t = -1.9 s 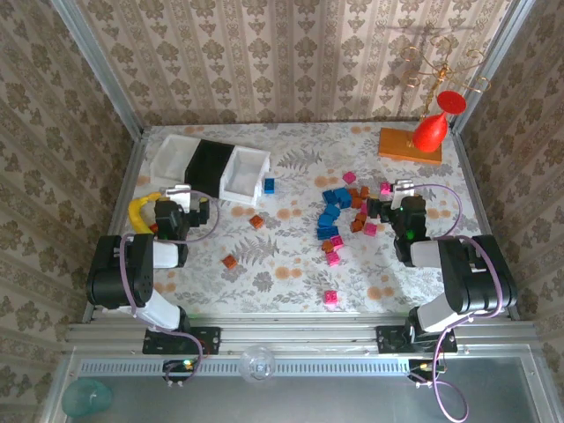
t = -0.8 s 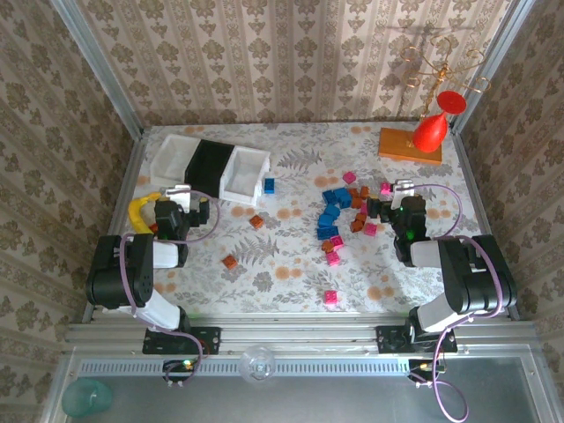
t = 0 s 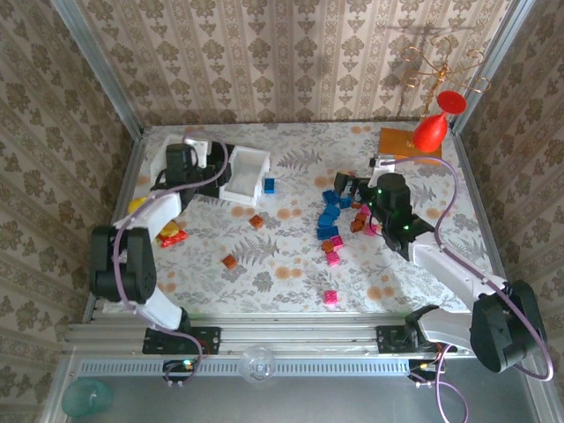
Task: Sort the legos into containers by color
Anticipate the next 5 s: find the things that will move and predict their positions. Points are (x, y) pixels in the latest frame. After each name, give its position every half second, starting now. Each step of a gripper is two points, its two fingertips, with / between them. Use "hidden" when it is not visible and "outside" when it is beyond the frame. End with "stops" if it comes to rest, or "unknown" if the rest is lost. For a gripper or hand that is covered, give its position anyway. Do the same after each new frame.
white and black three-bin container: (210, 168) (208, 165) (226, 148) (261, 151) (271, 153) stops
robot's left gripper: (202, 165)/(226, 166) (222, 174)/(230, 175) (237, 147)/(243, 147) (283, 157)/(289, 157) (279, 161)/(297, 161) (177, 203)/(199, 197) (224, 227)/(247, 225) (216, 264)/(240, 262) (228, 261)/(245, 260) (234, 261)/(246, 261) (225, 216)/(234, 214)
robot's right gripper: (343, 172)/(373, 173) (343, 186)/(373, 188) (343, 189)/(372, 191) (344, 191)/(373, 194) (344, 194)/(372, 197) (325, 214)/(352, 212) (321, 216)/(347, 214) stops

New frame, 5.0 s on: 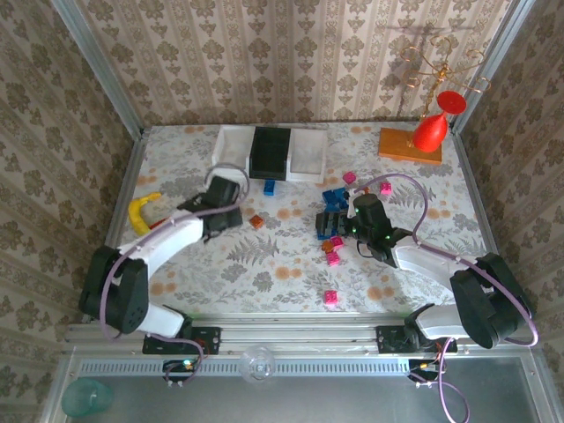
orange lego brick: (256, 221) (256, 221) (256, 221) (256, 221) hidden hidden hidden hidden hidden (231, 163) (231, 163)
robot's left gripper: (225, 218)/(235, 216) (224, 144)/(233, 143) (224, 139)/(240, 137) (233, 187)/(255, 187) (245, 220)/(265, 228) (253, 219)/(261, 223) (229, 171)/(237, 172) (225, 138)/(241, 137) (239, 176)/(260, 178) (257, 187)/(278, 192) (264, 188)/(276, 191)
robot's right gripper: (320, 218)/(346, 217) (316, 213)/(343, 211) (320, 212)/(348, 210) (325, 213)/(353, 209) (322, 218)/(350, 213) (323, 218)/(351, 213) (318, 223)/(346, 217) (320, 217)/(349, 212) (308, 219)/(336, 213) (295, 224)/(322, 214) (296, 223)/(323, 212)

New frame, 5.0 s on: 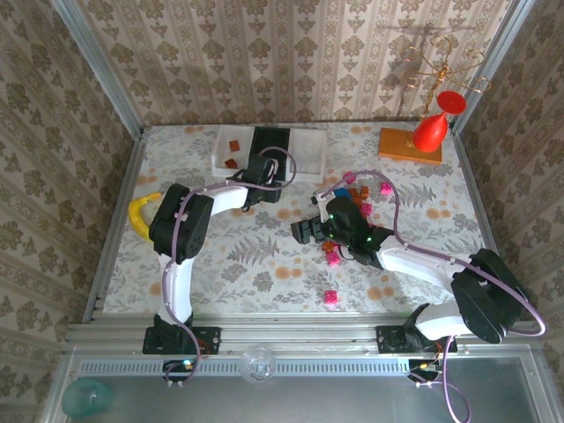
pink lego brick: (332, 258) (332, 258) (332, 258) (332, 258) hidden hidden hidden hidden hidden (298, 150) (298, 150)
robot's left gripper: (264, 188)/(276, 190) (261, 175)/(269, 176) (253, 142)/(269, 143) (253, 166)/(272, 169) (283, 233)/(294, 243) (286, 239)/(295, 253) (256, 214)/(272, 221) (243, 189)/(260, 189) (257, 192)/(273, 194) (279, 227)/(288, 243) (277, 234)/(284, 253)
robot's right gripper: (296, 224)/(323, 212) (293, 207)/(321, 193) (289, 196)/(318, 180) (317, 224)/(347, 215) (326, 256)/(350, 249) (327, 260)/(341, 256) (315, 249)/(324, 247) (302, 165)/(311, 165) (297, 147)/(315, 148) (322, 215)/(349, 210) (320, 282)/(346, 278)

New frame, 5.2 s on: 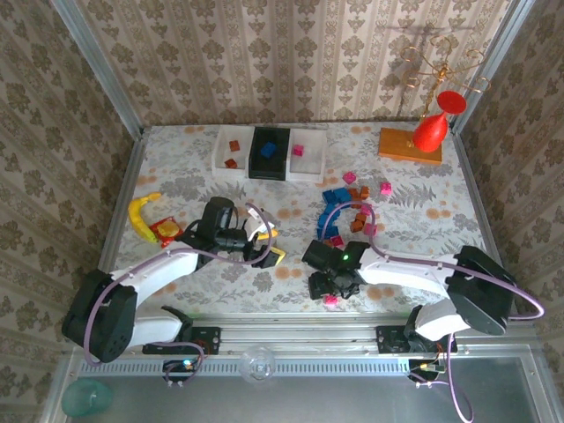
pink lego brick: (330, 297) (330, 297) hidden (303, 159) (306, 157) stops
pink lego brick: (337, 241) (337, 241) (337, 241) (337, 241) (337, 241) (337, 241) hidden hidden hidden (326, 233) (326, 233)
long blue lego brick: (327, 233) (327, 233) (327, 233) (327, 233) (327, 233) (327, 233) hidden hidden hidden hidden (323, 222)
robot's left gripper: (277, 234)/(284, 254) (275, 235)/(282, 255) (255, 210)/(273, 224) (251, 200)/(271, 205) (261, 203)/(279, 212) (276, 223)/(288, 241) (267, 222)/(280, 240) (264, 221)/(278, 239) (252, 215)/(268, 230) (207, 202)/(230, 201) (202, 202)/(226, 200)
robot's right gripper: (318, 292)/(342, 288) (326, 295)/(337, 294) (313, 211)/(322, 212) (301, 147)/(312, 149) (312, 156)/(336, 157) (325, 251)/(347, 246) (317, 254)/(333, 251) (313, 245)/(326, 243) (305, 242)/(314, 240) (255, 183)/(264, 182) (238, 148)/(246, 147)

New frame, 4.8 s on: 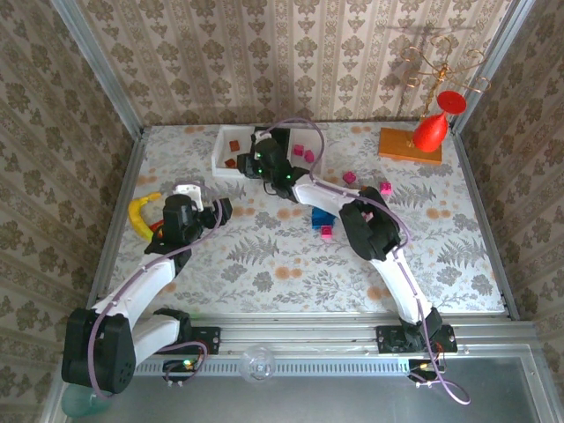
pink lego brick: (326, 233) (326, 233) (326, 233) (326, 233) (326, 233) (326, 233) hidden hidden hidden (305, 163) (305, 163)
robot's left gripper: (203, 202)/(226, 200) (202, 203)/(225, 200) (213, 202)/(235, 203) (276, 220)/(293, 234) (310, 233)/(322, 245) (323, 228)/(337, 238) (326, 225)/(335, 231) (296, 186)/(305, 190) (301, 146)/(311, 149) (291, 156)/(310, 164) (299, 208)/(316, 221)
robot's right gripper: (241, 158)/(250, 158) (230, 140)/(243, 138) (246, 147)/(265, 144) (333, 183)/(359, 182) (358, 200)/(386, 201) (362, 201)/(390, 203) (370, 199)/(398, 202) (362, 205)/(388, 208) (352, 206)/(379, 207) (343, 214)/(369, 214) (338, 228)/(365, 226)

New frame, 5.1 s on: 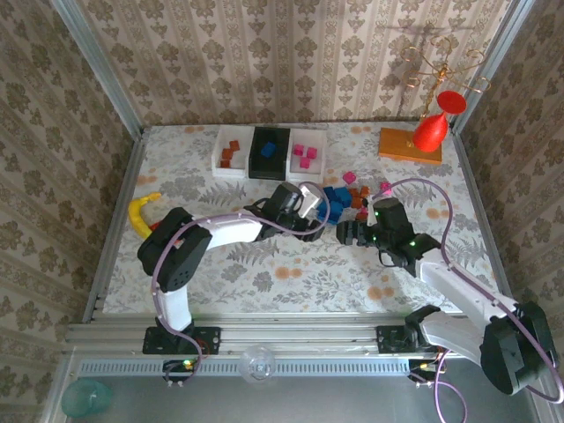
long blue lego brick: (328, 217) (328, 217) hidden hidden hidden hidden hidden (270, 167) stops
robot's left gripper: (304, 214)/(321, 227) (315, 209)/(337, 224) (318, 209)/(338, 220) (302, 212)/(318, 220) (262, 155)/(281, 159) (257, 148)/(279, 152) (257, 154)/(285, 162) (299, 200)/(320, 213) (311, 201)/(324, 210) (316, 201)/(328, 210) (319, 197)/(332, 206)
robot's right gripper: (341, 228)/(368, 226) (352, 221)/(381, 221) (354, 221)/(383, 222) (353, 221)/(383, 222) (342, 222)/(371, 221) (339, 222)/(367, 221) (341, 222)/(369, 221) (353, 214)/(383, 214) stops

